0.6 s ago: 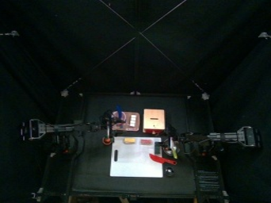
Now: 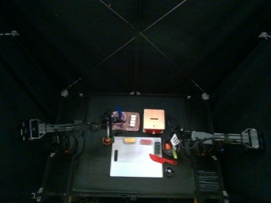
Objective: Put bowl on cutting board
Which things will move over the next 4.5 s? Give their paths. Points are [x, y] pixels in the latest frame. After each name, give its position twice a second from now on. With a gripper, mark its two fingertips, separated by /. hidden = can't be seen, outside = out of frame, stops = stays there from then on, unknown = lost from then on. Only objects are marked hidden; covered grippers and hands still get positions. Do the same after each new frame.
metal bowl: [171, 147] [171, 147] [171, 147] [171, 147] [170, 146] [163, 144] [150, 151] [142, 158] [138, 161] [136, 162]
robot's right gripper: [163, 141]/[167, 135] [171, 145]/[177, 141] [175, 145]/[182, 141] [175, 145]/[179, 143] [175, 143]/[178, 142] [168, 142]/[170, 141] [154, 150]/[156, 149] [146, 154]/[148, 153] [141, 157]/[143, 155] [139, 158]/[144, 153]

